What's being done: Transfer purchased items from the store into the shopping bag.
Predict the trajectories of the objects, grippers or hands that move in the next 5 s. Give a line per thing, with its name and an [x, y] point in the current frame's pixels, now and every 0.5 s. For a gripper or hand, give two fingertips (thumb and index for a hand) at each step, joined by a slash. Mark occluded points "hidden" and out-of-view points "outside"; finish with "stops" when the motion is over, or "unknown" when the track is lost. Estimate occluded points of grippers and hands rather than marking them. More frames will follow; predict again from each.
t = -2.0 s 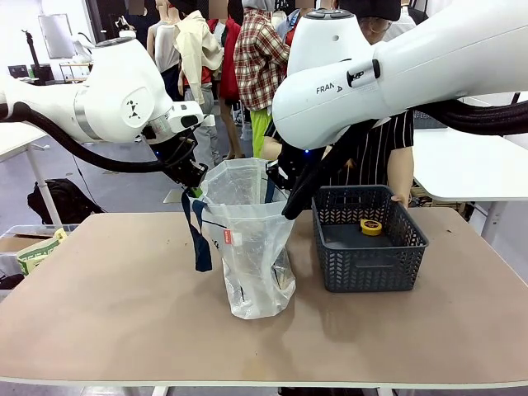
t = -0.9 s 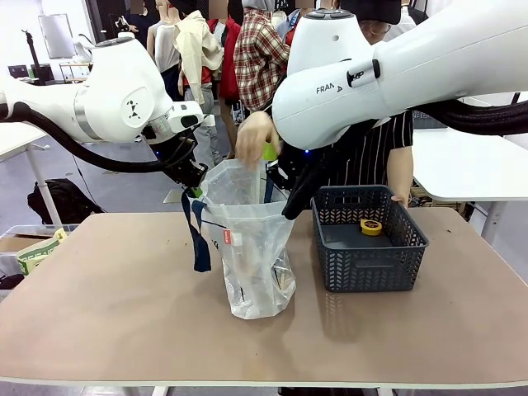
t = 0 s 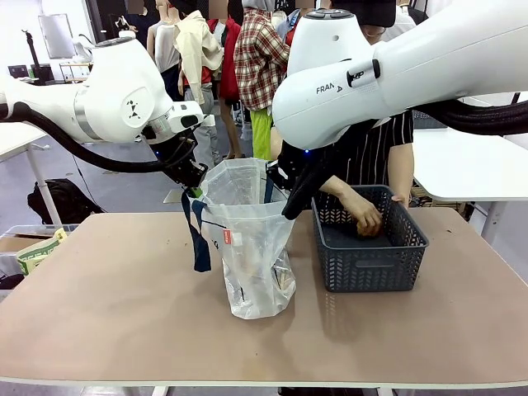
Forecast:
translucent white shopping bag: [250, 239] [250, 239] [250, 239] [250, 239] [250, 239] [249, 241] [249, 244] [249, 247] [249, 250] stops
dark gray plastic basket: [368, 239] [368, 239] [368, 239] [368, 239] [368, 239] [368, 239] [368, 239] [369, 239] [384, 226] [421, 192] [458, 159]
yellow tape measure: [368, 229] [347, 229] hidden hidden hidden hidden hidden hidden hidden hidden hidden
hand on the left: [379, 222]/[375, 233] [371, 221]/[365, 235] [313, 165]/[310, 175] [272, 145]/[264, 150] [304, 182]/[292, 192] [324, 201]/[316, 218] [321, 203]/[315, 222] [321, 203]/[315, 223] [340, 192]/[339, 211] [387, 167]/[396, 180] [433, 142]/[454, 150]
hand on the right: [392, 199]/[404, 211] [392, 199]/[404, 211] [392, 199]/[404, 211] [392, 199]/[404, 211] [392, 199]/[404, 211] [392, 199]/[403, 211] [392, 199]/[403, 210] [392, 199]/[403, 210] [396, 189]/[409, 198] [412, 161]/[425, 166] [428, 134]/[441, 134]
robot's left gripper: [199, 196]/[198, 196] [199, 196]/[198, 196] [199, 196]/[198, 196] [199, 196]/[198, 196] [199, 196]/[198, 196] [199, 196]/[198, 196] [216, 192]/[215, 192] [225, 185]/[224, 185] [233, 183]/[233, 184] [234, 180]/[232, 181] [242, 173]/[234, 181]
robot's right gripper: [292, 202]/[291, 202] [292, 202]/[291, 202] [292, 202]/[291, 202] [292, 202]/[291, 202] [292, 202]/[291, 202] [291, 202]/[290, 202] [266, 208]/[265, 208] [260, 206]/[259, 206] [251, 207]/[250, 207] [249, 206]/[248, 206] [240, 205]/[239, 205]

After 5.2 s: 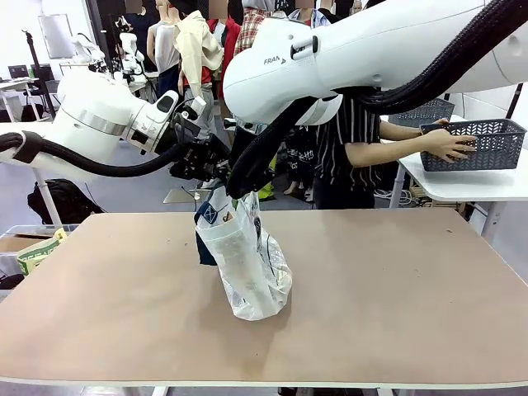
translucent white shopping bag: [248, 253] [247, 254] [246, 254] [246, 255] [246, 255] [247, 254] [245, 251] [233, 243] [204, 227] [175, 216] [147, 228]
dark gray plastic basket: [473, 145] [477, 147] [481, 150] [485, 152] stops
hand on the left: [451, 132]/[477, 138] [462, 135]/[486, 142] [472, 138]/[495, 146] [483, 141]/[504, 150] [483, 141]/[504, 150] [483, 141]/[505, 150] [483, 141]/[504, 152] [485, 140]/[506, 151] [492, 136]/[511, 143] [496, 133]/[514, 138] [493, 135]/[509, 140]
hand on the right: [434, 123]/[448, 121] [439, 125]/[452, 123] [445, 128]/[456, 126] [450, 130]/[460, 128] [450, 130]/[460, 128] [450, 130]/[460, 128] [451, 130]/[461, 128] [451, 130]/[461, 129] outside outside outside
robot's left gripper: [242, 174]/[234, 182] [243, 177]/[234, 183] [242, 181]/[233, 186] [237, 184]/[236, 185] [237, 185]/[237, 185] [238, 185]/[238, 185] [237, 185]/[237, 185] [229, 183]/[229, 183] [213, 172]/[212, 172] [167, 148]/[167, 148] [106, 158]/[106, 158]
robot's right gripper: [236, 206]/[235, 206] [230, 207]/[229, 207] [226, 210]/[225, 210] [226, 210]/[226, 210] [227, 210]/[225, 210] [236, 203]/[214, 203] [261, 179]/[221, 176] [334, 172]/[293, 165] [425, 191]/[379, 185] [413, 185]/[367, 180] [414, 185]/[368, 180]

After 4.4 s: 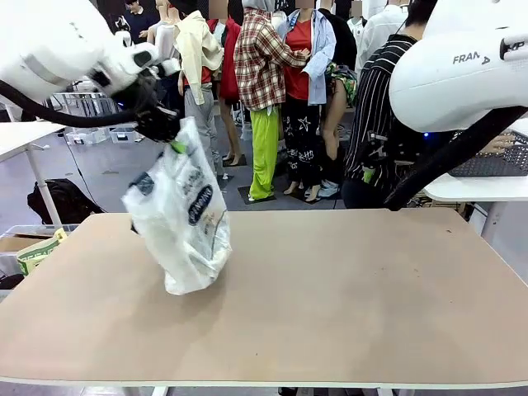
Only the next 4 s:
translucent white shopping bag: [181, 214] [153, 225] [125, 237] [97, 248] [73, 243] [70, 245] [66, 246] stops
hand on the left: [497, 133]/[515, 138] [494, 135]/[510, 140] [491, 137]/[505, 142] [488, 139]/[501, 144] stops
robot's left gripper: [182, 152]/[182, 152] [113, 151]/[112, 151] [100, 178]/[100, 178] [88, 181]/[87, 181] [64, 172]/[64, 172] [65, 177]/[58, 178] [70, 143]/[44, 146] [151, 143]/[118, 149] [211, 185]/[184, 188]

